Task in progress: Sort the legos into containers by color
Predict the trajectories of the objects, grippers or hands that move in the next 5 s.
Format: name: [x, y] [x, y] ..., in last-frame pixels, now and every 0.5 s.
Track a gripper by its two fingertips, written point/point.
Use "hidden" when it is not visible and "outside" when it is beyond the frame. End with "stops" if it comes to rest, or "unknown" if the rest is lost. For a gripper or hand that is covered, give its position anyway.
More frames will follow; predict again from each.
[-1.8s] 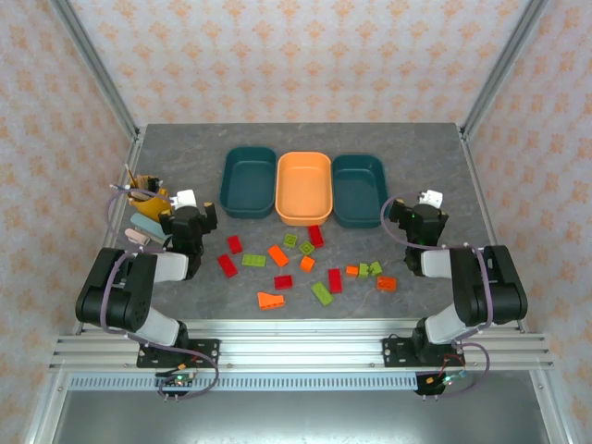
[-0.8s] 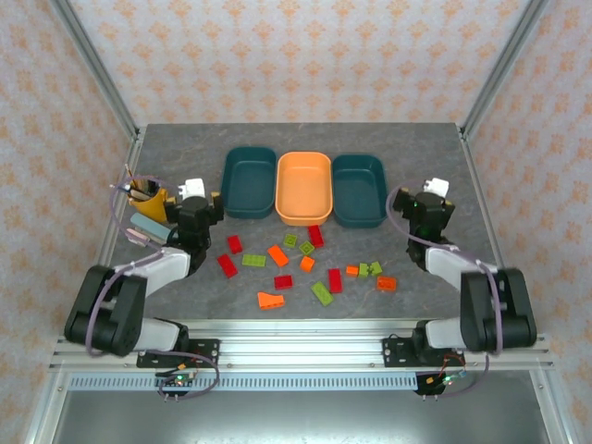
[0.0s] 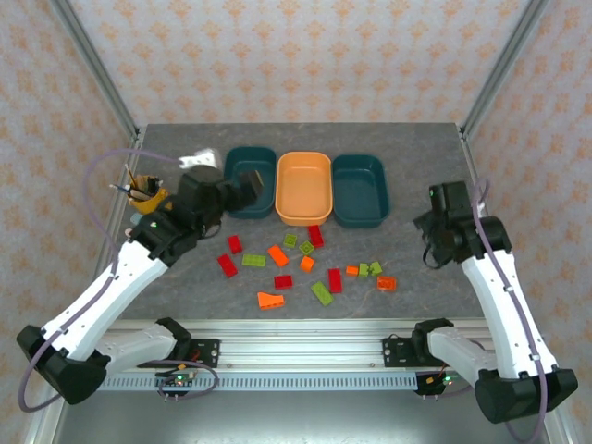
orange rectangular lego brick: [386, 283] [386, 283] [386, 283] [386, 282] [394, 228] [379, 215] [363, 202] hidden [359, 199] stops
robot's left gripper: [216, 186]/[251, 176] [283, 254]/[317, 268] [289, 256]/[323, 271] [287, 254]/[321, 267] [272, 229]/[307, 230] [257, 199]/[289, 187] [250, 208]/[282, 196] [215, 234]/[248, 219] [202, 263]/[232, 247] [210, 266]/[236, 252] [224, 245]/[243, 237]
robot's right gripper: [426, 224]/[439, 245] [395, 270]/[401, 293] [385, 270]/[387, 292] [384, 278]/[385, 290] [394, 226]/[397, 235] [356, 195]/[363, 200] [352, 192]/[368, 201] [353, 171]/[374, 179] [347, 234]/[369, 237] [311, 251]/[332, 249] [300, 245]/[322, 242]

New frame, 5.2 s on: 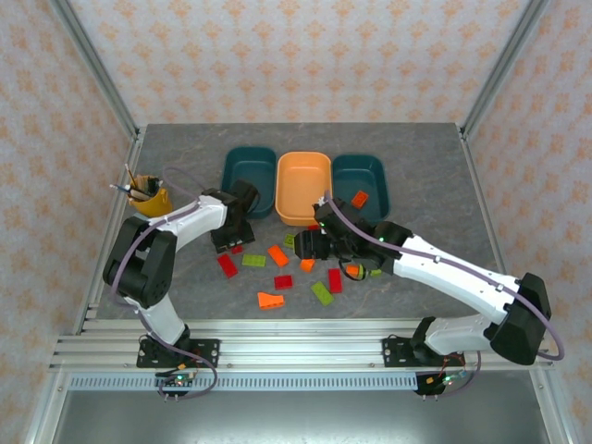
short red lego brick: [234, 244] [234, 242] [251, 221] [291, 191] [303, 199] stops
long green studded lego brick: [253, 260] [253, 260] [253, 260] [253, 260] [253, 260] [253, 260] [253, 260] [253, 260] [253, 261] [253, 259] [246, 228]
robot's left gripper: [226, 248]/[244, 242] [231, 244]/[241, 241] [241, 219]/[252, 216] [292, 189]/[302, 187] [294, 198]/[313, 195] [252, 209]/[272, 195] [247, 262]/[256, 240] [252, 269]/[256, 249] [253, 269]/[255, 259] [253, 267]/[255, 258] [246, 230]/[250, 223]
robot's right gripper: [299, 244]/[321, 241] [299, 243]/[320, 240] [318, 210]/[341, 212] [340, 191]/[360, 199] [344, 197]/[364, 206] [321, 210]/[343, 209] [302, 244]/[321, 235] [303, 244]/[322, 235] [304, 243]/[323, 235] [304, 242]/[324, 234] [306, 223]/[327, 217]

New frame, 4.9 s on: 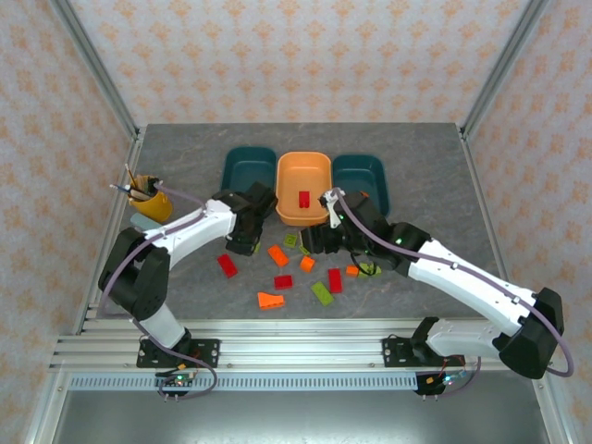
long green studded lego brick: [248, 244] [241, 184] [247, 186] stops
robot's left gripper: [247, 249]/[250, 241] [236, 188]/[243, 181] [244, 186]/[255, 180] [239, 174]/[259, 166] [225, 199]/[250, 190] [222, 257]/[248, 249] [232, 279]/[257, 272] [234, 276]/[258, 269] [241, 273]/[266, 266] stops
robot's right gripper: [305, 234]/[325, 227] [319, 192]/[340, 195] [331, 180]/[349, 191] [348, 195]/[368, 207] [362, 203]/[382, 216] [344, 238]/[366, 244] [340, 266]/[361, 270] [341, 265]/[362, 271] [348, 260]/[363, 278] [348, 262]/[354, 282] [348, 263]/[350, 277]

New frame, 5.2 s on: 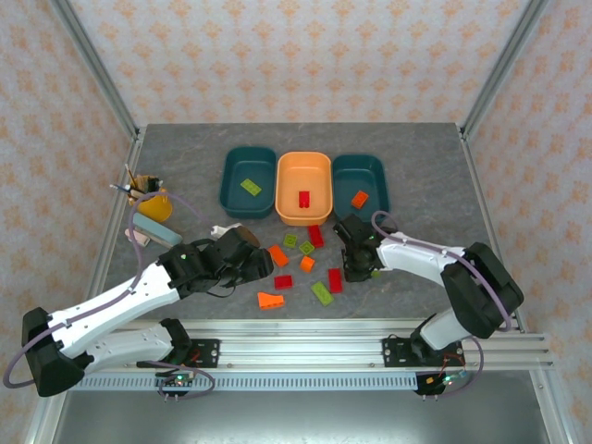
robot's left gripper: [243, 270]/[267, 263] [242, 270]/[266, 262] [244, 270]/[268, 263] [266, 230]/[291, 222] [273, 218]/[298, 211] [273, 222]/[298, 215] [294, 256]/[318, 252] [311, 290]/[325, 282] [309, 294]/[323, 283] [310, 296]/[324, 284] [310, 297]/[321, 289]
robot's right gripper: [349, 262]/[350, 274] [347, 259]/[348, 267] [350, 233]/[352, 240] [352, 190]/[357, 195] [346, 207]/[354, 213] [348, 197]/[361, 206] [360, 219]/[377, 225] [371, 258]/[388, 265] stops

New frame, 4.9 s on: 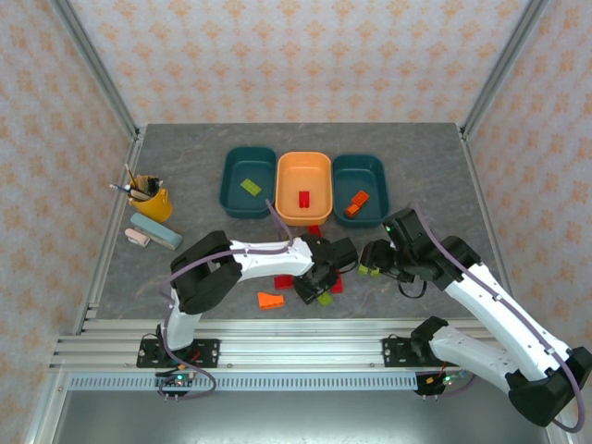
long green lego brick: [322, 293] [319, 295] [286, 233] [263, 218] [240, 203] [240, 203] [240, 203] [240, 203] [240, 203] hidden [240, 203]
long red lego brick: [335, 280] [335, 280] [335, 280] [335, 280] [335, 280] [335, 280] [335, 280] [335, 280] [320, 248] [293, 198] [292, 209]
robot's left gripper: [310, 297]/[322, 288] [311, 294]/[319, 289] [274, 229]/[283, 223] [232, 194]/[241, 190] [232, 202]/[246, 197] [231, 179]/[255, 168] [231, 257]/[266, 249] [231, 273]/[265, 263] [234, 249]/[267, 236] [226, 218]/[257, 200] [227, 223]/[258, 204]
robot's right gripper: [367, 258]/[384, 265] [367, 258]/[385, 265] [347, 236]/[365, 242] [302, 182]/[324, 192] [303, 187]/[325, 197] [324, 227]/[346, 230] [332, 275]/[352, 274] [330, 281]/[343, 280] [319, 250]/[328, 249] [289, 198]/[297, 198] [286, 206]/[300, 206]

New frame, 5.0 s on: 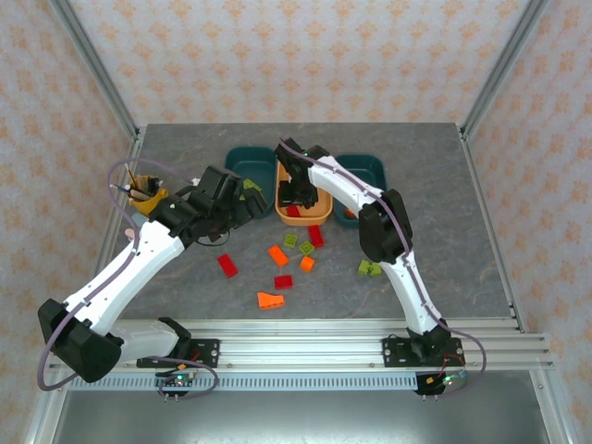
green square lego brick: [290, 241] [290, 241] [290, 241] [290, 241] [280, 231] [256, 207] stops
robot's left gripper: [227, 223]/[258, 205] [250, 234]/[278, 225] [276, 233]/[297, 233] [281, 238]/[297, 240] [284, 238]/[295, 239] [263, 206]/[274, 206] [247, 203]/[256, 202] [243, 205]/[259, 202] [198, 187]/[226, 175] [142, 285]/[167, 263] [144, 294]/[168, 272]
robot's right gripper: [286, 206]/[301, 206] [313, 198]/[329, 199] [343, 245]/[358, 247] [344, 244]/[358, 247] [344, 244]/[359, 247] [331, 232]/[347, 234] [295, 201]/[317, 206] [294, 203]/[316, 209] [265, 240]/[288, 236] [222, 280]/[243, 268] [228, 268]/[235, 264]

